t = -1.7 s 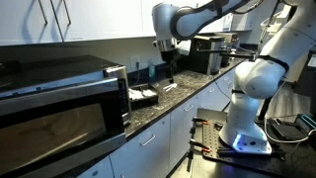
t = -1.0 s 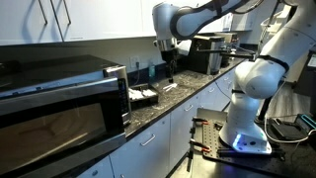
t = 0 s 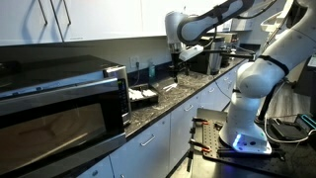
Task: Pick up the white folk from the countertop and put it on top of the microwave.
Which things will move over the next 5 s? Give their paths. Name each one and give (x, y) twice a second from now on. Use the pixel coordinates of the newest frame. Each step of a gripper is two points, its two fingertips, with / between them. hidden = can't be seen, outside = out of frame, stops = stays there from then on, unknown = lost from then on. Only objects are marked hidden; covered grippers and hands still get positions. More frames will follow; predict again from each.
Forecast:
gripper: (186, 75)/(176, 82) (187, 76)/(177, 81) (189, 71)/(177, 74) (188, 73)/(175, 73) (187, 74)/(175, 74) (187, 77)/(176, 76) (188, 80)/(178, 78) (188, 80)/(180, 78) (184, 80)/(176, 78) (181, 83)/(173, 81) (180, 86)/(172, 84)

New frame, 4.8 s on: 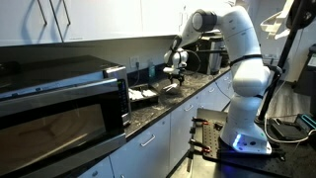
white plastic fork: (172, 87) (172, 87) (172, 87) (172, 87) (173, 87) (172, 82) (172, 75) (172, 72) (171, 72) (164, 71) (150, 66)
gripper: (181, 85)/(173, 83) (180, 87)/(172, 86) (179, 88)/(171, 87) (178, 88)/(171, 87) (175, 88)/(173, 88) (172, 85)/(171, 85) (173, 76)/(172, 76) (171, 72)/(170, 72) (171, 72)/(170, 72) (166, 72)/(165, 72) (149, 67)/(148, 68)

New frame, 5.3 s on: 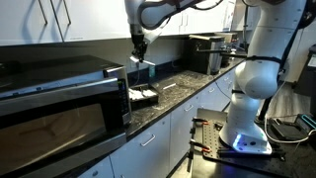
white plastic fork: (142, 61) (129, 60) (122, 61) (121, 56) (116, 53) (108, 55) (101, 57) (99, 57) (97, 57) stops
gripper: (142, 61)/(141, 62) (129, 59)/(129, 59) (122, 61)/(122, 62) (122, 58)/(122, 59) (117, 50)/(116, 51) (108, 56)/(108, 56) (101, 57)/(101, 58) (98, 59)/(98, 60) (97, 60)/(96, 61) (95, 55)/(96, 60) (97, 58)/(97, 64)

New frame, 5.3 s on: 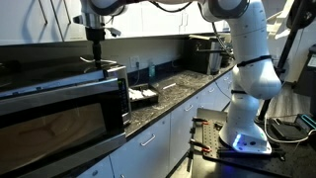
white plastic fork: (97, 61) (97, 60) (95, 58) (93, 56) (92, 55) (92, 58) (92, 61) stops
gripper: (98, 61)/(98, 67) (97, 60)/(98, 67) (94, 58)/(96, 66) (92, 56)/(93, 63) (92, 53)/(93, 61) (92, 57)/(92, 61) (92, 59)/(92, 59) (100, 58)/(100, 58) (115, 60)/(115, 60) (127, 59)/(127, 59) (128, 61)/(128, 61)

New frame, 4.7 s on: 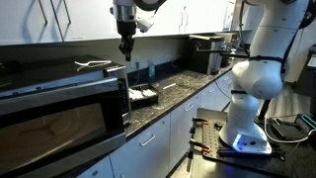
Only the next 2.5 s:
gripper: (128, 60)/(128, 60) (129, 63)/(129, 63) (148, 73)/(147, 73) (164, 80)/(164, 81) (173, 84)/(173, 84) (175, 84)/(174, 85)

